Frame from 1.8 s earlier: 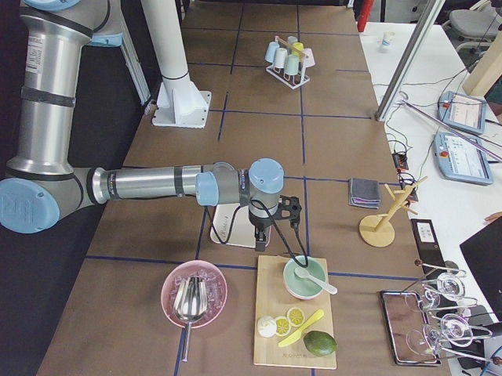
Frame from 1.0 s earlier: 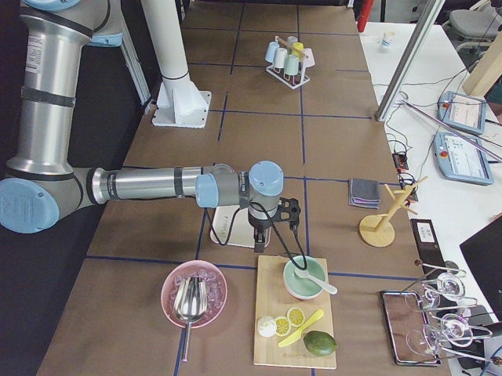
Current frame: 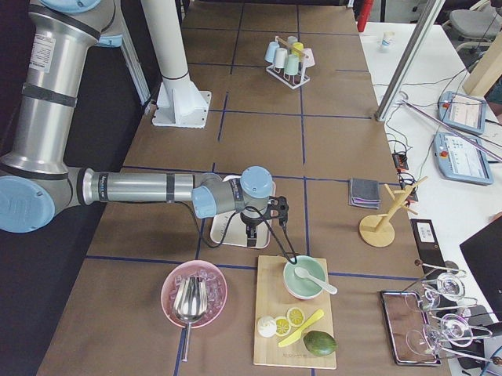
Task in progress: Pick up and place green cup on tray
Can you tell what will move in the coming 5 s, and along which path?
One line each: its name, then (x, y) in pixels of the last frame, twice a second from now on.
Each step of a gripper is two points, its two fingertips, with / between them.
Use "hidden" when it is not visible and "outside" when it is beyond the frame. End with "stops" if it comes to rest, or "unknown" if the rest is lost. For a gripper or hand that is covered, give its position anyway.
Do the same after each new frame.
cream rectangular tray: (244, 211) (244, 211) (244, 211) (244, 210) (245, 208) (249, 191) (257, 159) (266, 127) (265, 121) (263, 115) (263, 112)
robot's right gripper: (251, 217)/(251, 241) (250, 224)/(248, 247) (245, 228)/(242, 249) (242, 232)/(239, 248) (240, 240)/(239, 245) (245, 229)/(245, 230) (259, 192)/(259, 193) (268, 154)/(268, 155) (266, 130)/(266, 131) (263, 128)/(263, 129) (263, 124)/(262, 132)

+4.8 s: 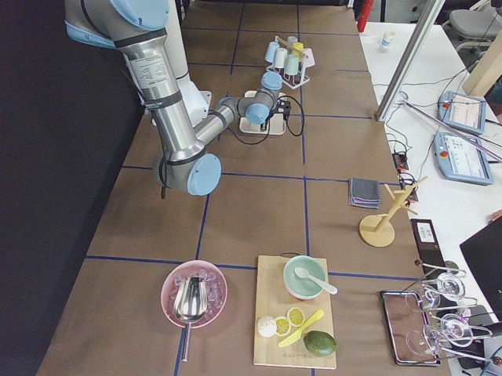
robot's left gripper: outside outside/(282, 2) (293, 8)/(282, 12) (297, 18)/(283, 24) (290, 43)/(274, 51) (291, 56)/(276, 62) (296, 62)/(282, 63) (295, 66)/(283, 62) stops
robot's right gripper: (262, 128)/(262, 130) (268, 122)/(266, 135) (277, 132)/(275, 150) (279, 142)/(278, 161) (277, 149)/(277, 169) (273, 155)/(272, 176) (268, 163)/(267, 183) (266, 166)/(264, 187) (264, 167)/(262, 187) stops

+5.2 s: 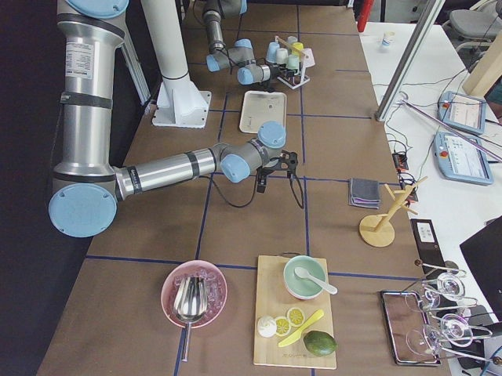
pale green cup: (292, 65) (292, 64) (293, 63) (294, 59) (293, 51) (290, 41) (285, 43) (280, 58) (277, 69) (273, 81) (270, 91)
robot's left gripper: (298, 68)/(287, 63) (299, 68)/(288, 63) (299, 68)/(289, 63) (300, 65)/(291, 61) (300, 54)/(291, 51) (299, 45)/(290, 44) (293, 41)/(283, 48) (289, 53)/(281, 65) (291, 71)/(285, 79) (284, 81)/(278, 87) (277, 88)/(272, 94)

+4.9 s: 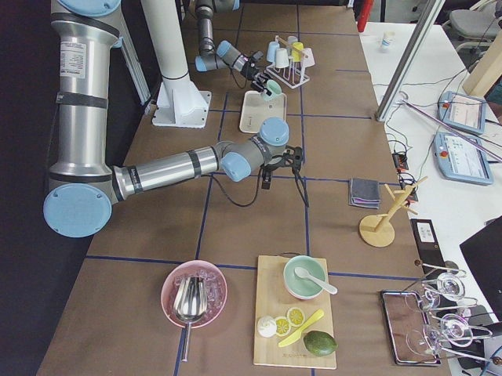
pale green cup: (271, 90) (270, 94) (269, 98) (268, 102) (268, 104) stops
robot's left gripper: (278, 86)/(272, 92) (274, 91)/(269, 97) (273, 93)/(268, 100) (274, 97)/(268, 104) (274, 98)/(267, 106) (274, 98)/(267, 106) (274, 91)/(266, 100) (284, 73)/(274, 83) (308, 57)/(301, 69) (323, 33)/(317, 44) (313, 10)/(309, 18)
robot's right gripper: (268, 163)/(266, 185) (268, 163)/(266, 184) (268, 163)/(266, 184) (268, 163)/(265, 185) (268, 163)/(265, 184) (268, 163)/(265, 184) (267, 163)/(264, 184) (269, 163)/(266, 185) (276, 173)/(273, 195) (275, 178)/(272, 200) (275, 180)/(272, 203)

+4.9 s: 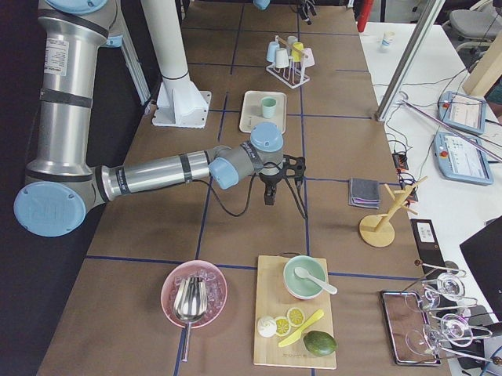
robot's left gripper: (317, 13)/(312, 22) outside/(298, 3) outside outside outside stops
robot's right gripper: (275, 179)/(272, 202) (273, 194)/(271, 217) (262, 223)/(262, 249) (256, 238)/(257, 265) (257, 238)/(260, 265) (256, 236)/(258, 263) (254, 233)/(257, 260) stops

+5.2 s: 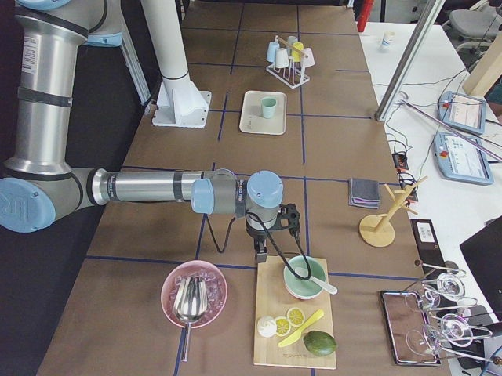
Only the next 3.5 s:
robot's right gripper: (256, 231)/(259, 257) (255, 229)/(258, 256) (254, 232)/(256, 258) (249, 237)/(250, 264) (250, 237)/(251, 265) (250, 237)/(251, 265) (251, 235)/(253, 262) (253, 229)/(256, 255)

